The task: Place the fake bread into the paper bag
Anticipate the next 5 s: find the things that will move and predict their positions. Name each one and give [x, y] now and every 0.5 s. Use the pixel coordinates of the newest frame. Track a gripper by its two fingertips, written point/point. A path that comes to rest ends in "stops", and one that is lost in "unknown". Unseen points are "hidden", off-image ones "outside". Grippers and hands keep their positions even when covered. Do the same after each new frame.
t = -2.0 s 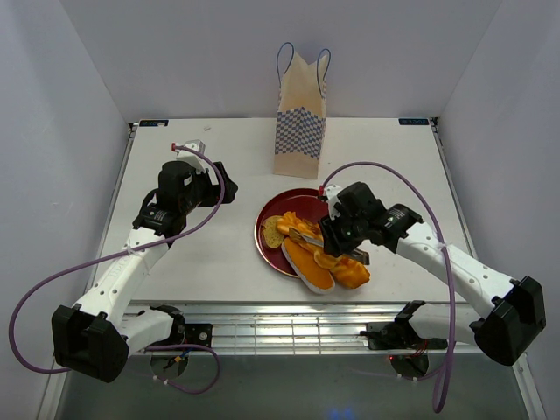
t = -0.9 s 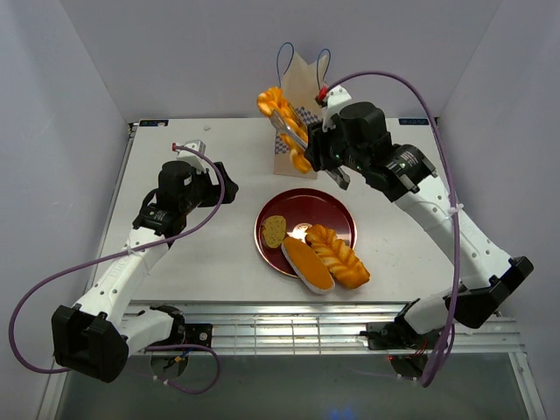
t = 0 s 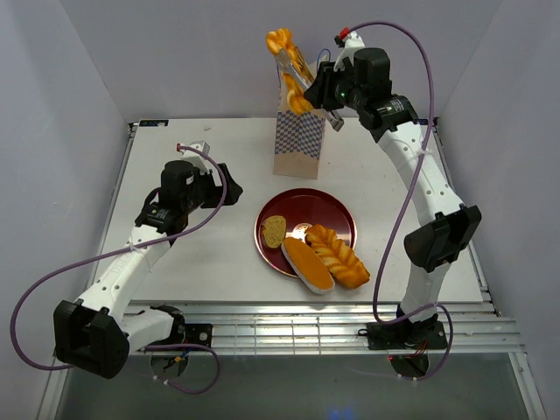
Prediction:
thin twisted bread: [291, 70] [295, 66] [298, 68] [298, 105] [300, 129] stops
metal tongs: [310, 88] [314, 84] [316, 81] [318, 81] [317, 83] [318, 102] [320, 175] [324, 226] [319, 239] [314, 240] [310, 240]
robot's right gripper: [306, 94]/[316, 92] [310, 89]/[319, 88] [311, 88]/[322, 88] [312, 88]/[327, 88] [310, 87]/[325, 86] [313, 99]/[327, 95] [309, 189]/[322, 182] [319, 235]/[333, 229] [313, 245]/[326, 241] [307, 247]/[319, 243] [303, 245]/[314, 242]

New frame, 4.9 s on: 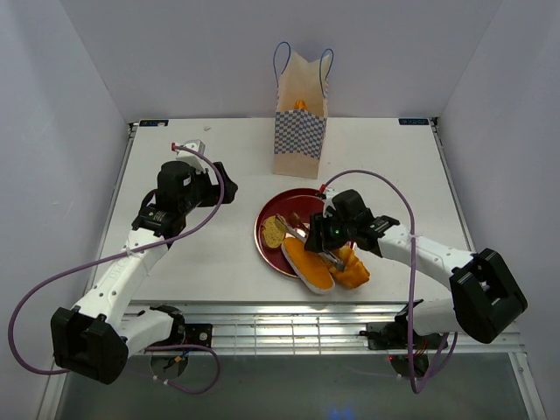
small bread slice: [274, 231] [271, 231] [271, 221] [272, 176] [277, 103] [296, 73] hidden hidden hidden hidden hidden
metal tongs: [311, 241] [308, 236] [309, 222] [311, 185] [318, 124] [331, 93] [323, 100] [322, 96] [328, 133] [332, 214] [344, 235]
robot's right gripper: [305, 247]/[315, 244] [301, 242]/[310, 239] [302, 229]/[307, 227] [306, 196]/[310, 195] [311, 127]/[315, 126] [324, 98]/[329, 97] [316, 107]/[330, 106] [315, 101]/[329, 99] [321, 138]/[335, 133] [326, 222]/[337, 216] [337, 241]/[350, 235]

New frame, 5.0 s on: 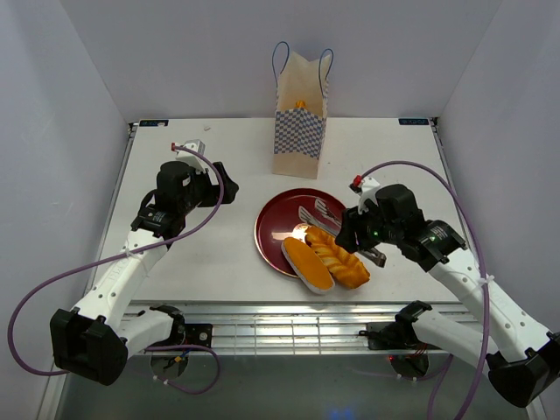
large braided loaf: [338, 256] [338, 256] [338, 256] [337, 255] [330, 238] [313, 186] [295, 131] [289, 79] [298, 64] [304, 62] [302, 75]
metal tongs: [342, 234] [361, 248] [361, 254] [360, 257] [356, 240] [343, 195] [331, 148] [322, 102] [325, 84] [327, 78] [327, 76]
robot's right gripper: [336, 240]/[348, 234] [355, 253]/[370, 247] [356, 260]/[371, 254] [353, 263]/[364, 260] [353, 247]/[360, 244] [338, 205]/[345, 203] [323, 149]/[330, 147] [317, 108]/[325, 107] [317, 80]/[324, 80] [321, 82]/[328, 82] [315, 81]/[329, 82]

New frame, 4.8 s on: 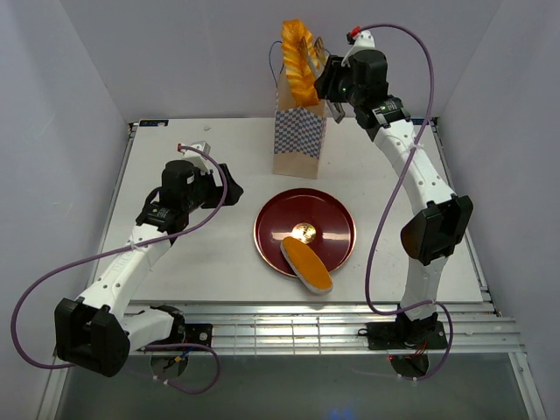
large braided loaf: [301, 64] [304, 90] [306, 108] stops
metal tongs: [326, 80] [328, 70] [337, 75] [358, 140] [372, 212] [375, 230] [374, 233] [372, 238] [371, 242] stops
robot's right gripper: [316, 83]/[329, 84] [317, 76]/[331, 77] [328, 64]/[343, 64] [351, 148]/[364, 146] [363, 221]/[376, 223] [367, 231]/[381, 234] [365, 234]/[380, 237] [363, 239]/[381, 242] [361, 243]/[381, 246] [359, 242]/[382, 245] [353, 203]/[382, 204]

